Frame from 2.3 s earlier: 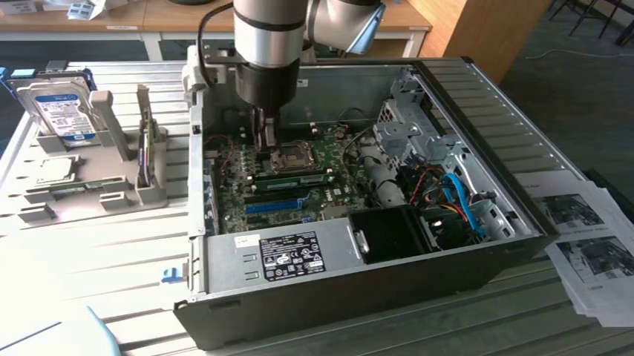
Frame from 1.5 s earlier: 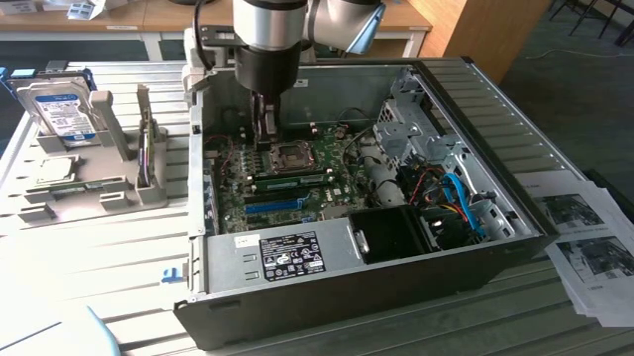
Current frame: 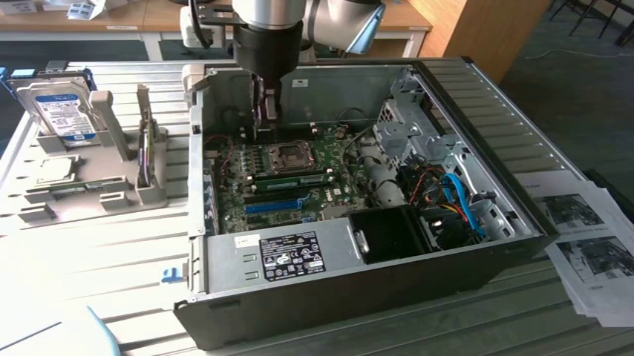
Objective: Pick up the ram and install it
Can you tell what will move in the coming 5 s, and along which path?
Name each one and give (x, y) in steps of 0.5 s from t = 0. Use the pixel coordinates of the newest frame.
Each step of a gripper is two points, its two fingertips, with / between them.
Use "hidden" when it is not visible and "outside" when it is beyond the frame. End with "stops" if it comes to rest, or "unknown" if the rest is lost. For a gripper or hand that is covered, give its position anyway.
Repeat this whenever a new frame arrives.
black robot gripper: (256, 141)/(256, 138) (262, 140)/(262, 137) (269, 140)/(269, 137) (278, 139)/(277, 136) (286, 138)/(285, 135) (295, 138)/(294, 135) (302, 137)/(301, 134) (306, 136)/(305, 133) stops

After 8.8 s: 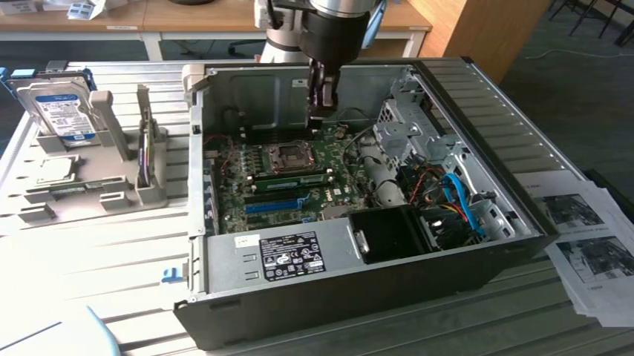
black robot gripper: (311, 131)/(310, 128) (312, 131)/(312, 128) (314, 131)/(313, 128) (315, 131)/(315, 128) (316, 131)/(316, 128) (318, 131)/(319, 128) stops

